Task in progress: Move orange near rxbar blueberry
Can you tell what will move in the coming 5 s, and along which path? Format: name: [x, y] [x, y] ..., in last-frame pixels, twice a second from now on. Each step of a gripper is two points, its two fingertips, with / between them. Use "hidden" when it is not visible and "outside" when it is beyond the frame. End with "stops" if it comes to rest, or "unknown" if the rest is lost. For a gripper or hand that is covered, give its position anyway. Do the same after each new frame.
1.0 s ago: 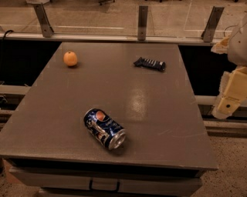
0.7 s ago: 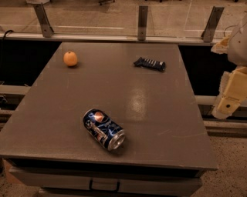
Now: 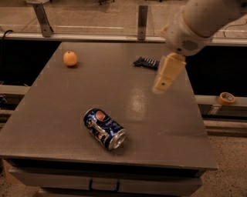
orange: [70, 59] [70, 59] [70, 59] [70, 59] [70, 59] [70, 59] [70, 59] [71, 59] [71, 58] [80, 49] [91, 46]
robot gripper with yellow fingers: [157, 91]/[162, 33] [122, 80]/[127, 24] [119, 79]/[126, 25] [100, 74]/[113, 29] [85, 72]/[101, 37] [75, 74]/[92, 43] [64, 75]/[82, 48] [62, 70]/[78, 50] [67, 64]/[74, 55] [74, 55]/[82, 46] [86, 52]/[94, 43]

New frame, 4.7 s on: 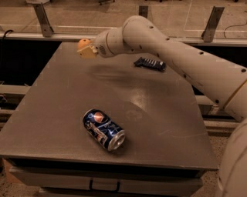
orange: [85, 46] [95, 45] [117, 46] [146, 47] [175, 49] [173, 57] [171, 64] [170, 70] [171, 72] hidden hidden
robot gripper with yellow fingers: [79, 52]/[87, 43] [89, 51]/[97, 42] [111, 52]/[119, 43] [139, 54]/[146, 44] [167, 55]/[174, 45] [165, 62]/[172, 53] [164, 70]/[171, 60] [161, 76]/[172, 65] [155, 82]/[178, 63] [153, 82]/[179, 60] [153, 70]/[183, 47]

